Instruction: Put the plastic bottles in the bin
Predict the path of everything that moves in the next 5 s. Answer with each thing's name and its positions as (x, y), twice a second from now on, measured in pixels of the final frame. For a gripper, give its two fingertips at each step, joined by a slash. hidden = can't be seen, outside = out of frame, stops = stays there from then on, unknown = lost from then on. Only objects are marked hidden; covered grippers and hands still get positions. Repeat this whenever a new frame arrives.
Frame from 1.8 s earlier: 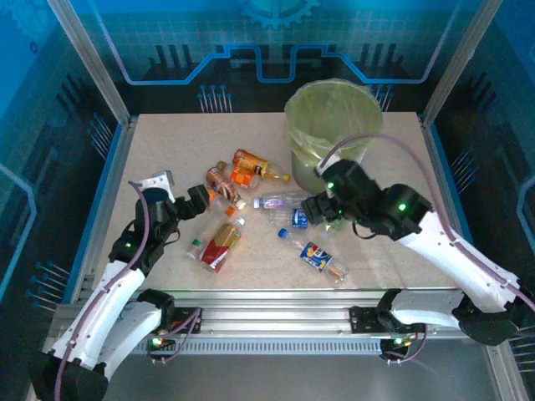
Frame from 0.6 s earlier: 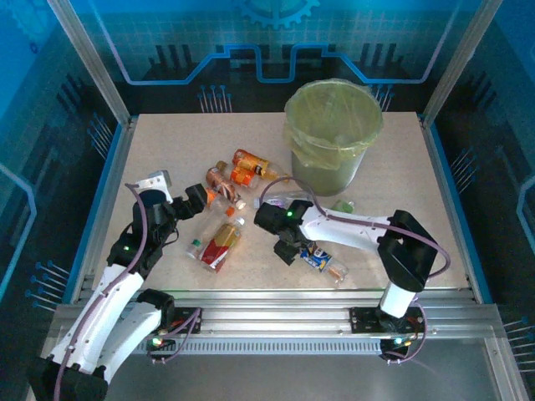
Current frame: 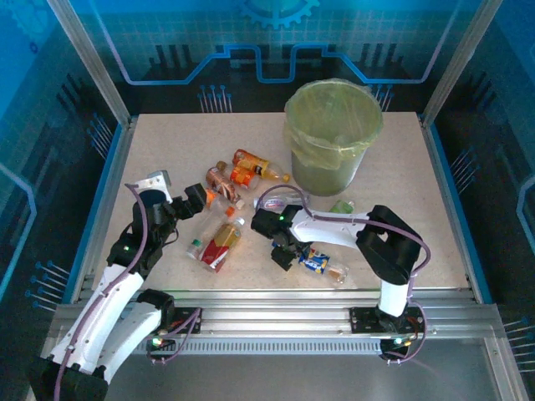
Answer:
Pepsi bottle with blue cap: (312, 261) (302, 260) (292, 190) (319, 110) (312, 95) (309, 118) (310, 127) (312, 135) (319, 136) (326, 138) (328, 138)
robot's left gripper: (169, 195)/(197, 186) (167, 195)/(195, 187) (163, 195)/(192, 186) (163, 195)/(193, 186) (163, 195)/(193, 186) (163, 195)/(193, 186) (163, 195)/(193, 187) (163, 195)/(193, 187) (164, 195)/(193, 187) (182, 198)/(212, 196) (207, 215)/(235, 222)
robot's right gripper: (288, 261)/(303, 244) (281, 253)/(287, 246) (275, 183)/(284, 175) (309, 84)/(321, 79) (304, 77)/(314, 75) (300, 110)/(309, 108) (306, 120)/(316, 119) (300, 115)/(323, 114) (307, 95)/(327, 92) (313, 109)/(344, 109) (352, 154)/(387, 161)

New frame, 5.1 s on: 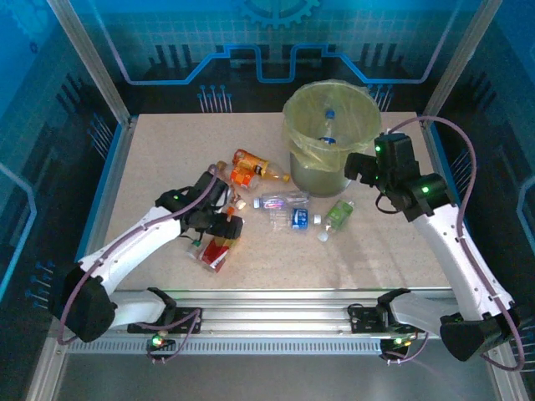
bottle with red and gold label: (222, 246) (222, 246) (225, 244) (229, 243) (235, 241) (237, 235) (250, 208) (279, 194) (290, 189) (294, 176) (309, 123)
robot's left gripper: (207, 222)/(235, 229) (206, 236)/(234, 243) (203, 246)/(230, 251) (216, 248)/(241, 254) (220, 253)/(244, 260) (228, 252)/(247, 257) (239, 220)/(257, 228) (273, 200)/(289, 214) (281, 193)/(296, 208) (278, 185)/(302, 208) (260, 182)/(286, 204)
robot's right gripper: (355, 162)/(390, 170) (362, 182)/(397, 190) (357, 185)/(391, 192) (351, 182)/(385, 187) (346, 180)/(378, 186) (339, 181)/(370, 186) (318, 174)/(342, 175) (288, 155)/(306, 150) (284, 157)/(296, 153) (288, 153)/(295, 150) (314, 79)/(324, 75)

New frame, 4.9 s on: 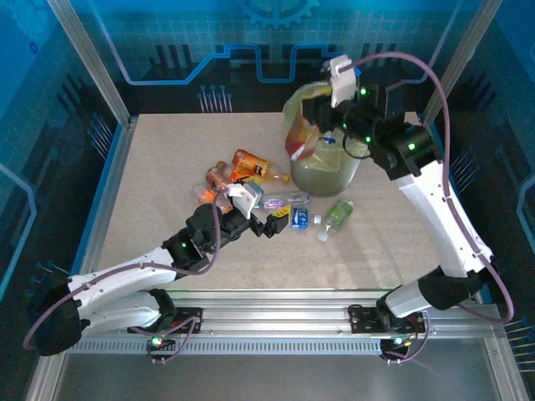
bottle with red and gold label: (305, 129) (325, 100) (335, 102) (344, 118) (345, 121) (344, 119) stops
robot's left gripper: (264, 182)/(289, 205) (248, 181)/(277, 200) (237, 180)/(267, 195) (234, 181)/(264, 195) (233, 184)/(263, 197) (232, 185)/(262, 198) (231, 185)/(260, 198) (229, 185)/(259, 196) (230, 186)/(260, 194) (223, 188)/(252, 190) (219, 188)/(247, 188)
robot's right gripper: (305, 100)/(314, 96) (325, 63)/(335, 60) (328, 83)/(337, 80) (341, 94)/(350, 92) (337, 99)/(346, 97) (326, 101)/(348, 95) (320, 105)/(352, 97) (342, 141)/(377, 143) (350, 200)/(381, 210) (337, 212)/(364, 225) (331, 210)/(355, 221)

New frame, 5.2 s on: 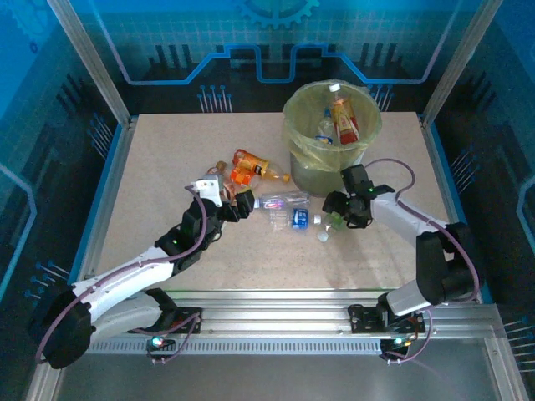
small bottle with green label: (337, 218) (339, 221) (344, 221) (354, 220) (372, 201) (357, 172) (343, 143) (332, 121) (330, 127) hidden hidden
robot's left gripper: (218, 188)/(247, 188) (218, 189)/(246, 188) (217, 190)/(245, 189) (217, 189)/(245, 188) (215, 189)/(244, 188) (215, 189)/(243, 188) (212, 191)/(240, 189) (211, 193)/(239, 191) (210, 193)/(238, 191) (192, 197)/(222, 192) (193, 208)/(223, 209)
robot's right gripper: (330, 208)/(352, 218) (334, 211)/(352, 217) (337, 215)/(356, 223) (347, 216)/(361, 221) (372, 184)/(389, 188) (355, 114)/(373, 113) (322, 93)/(337, 88) (314, 114)/(336, 104) (310, 118)/(333, 107) (314, 117)/(345, 107) (332, 130)/(366, 127)

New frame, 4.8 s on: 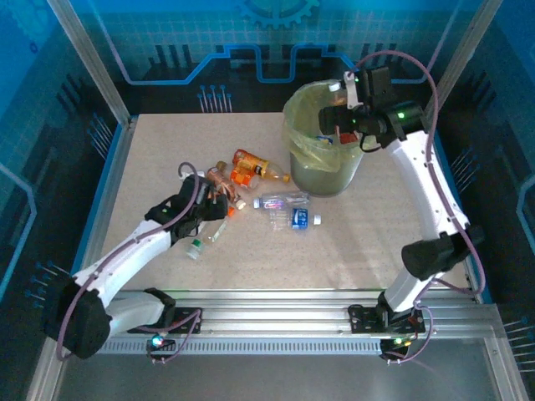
clear bottle with green neck band: (208, 233) (208, 233) (209, 231) (219, 236) (228, 227) (238, 214) (247, 201) (266, 184) (268, 180) (272, 173) (302, 115)
robot's left gripper: (188, 204)/(219, 202) (196, 215)/(225, 218) (199, 222)/(228, 227) (209, 229)/(235, 232) (216, 243)/(238, 246) (226, 239)/(241, 242) (244, 193)/(259, 197) (265, 174)/(277, 180) (270, 171)/(282, 178) (268, 171)/(285, 182) (253, 170)/(274, 186)
robot's right gripper: (326, 120)/(360, 115) (338, 140)/(373, 140) (342, 140)/(377, 141) (341, 140)/(377, 141) (341, 141)/(376, 142) (338, 142)/(372, 144) (314, 145)/(341, 145) (275, 162)/(296, 156) (258, 169)/(277, 161) (262, 168)/(272, 163) (291, 112)/(306, 105)

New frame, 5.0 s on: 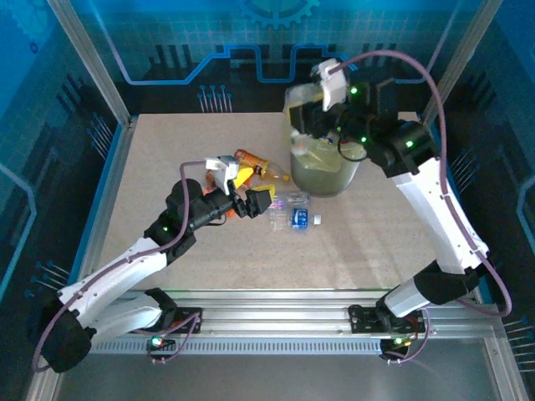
clear bottle with green neck band: (302, 115) (315, 115) (329, 114) (316, 124) (317, 133) (318, 135) (320, 137) stops
clear bottle with orange cap: (212, 200) hidden hidden hidden hidden hidden hidden (212, 200) (209, 202) (207, 203) (198, 206)
robot's left gripper: (253, 170)/(273, 186) (240, 172)/(264, 184) (233, 176)/(258, 185) (229, 179)/(254, 185) (227, 180)/(253, 185) (209, 188)/(235, 184) (200, 203)/(224, 189) (197, 206)/(220, 191) (197, 207)/(217, 193) (196, 210)/(214, 197) (194, 214)/(207, 204)
robot's right gripper: (292, 110)/(307, 103) (312, 81)/(328, 75) (316, 104)/(330, 97) (301, 130)/(323, 119) (291, 132)/(315, 122) (303, 116)/(334, 105) (317, 132)/(350, 124) (321, 137)/(355, 131) (320, 135)/(354, 129) (317, 136)/(350, 130) (314, 138)/(347, 132)

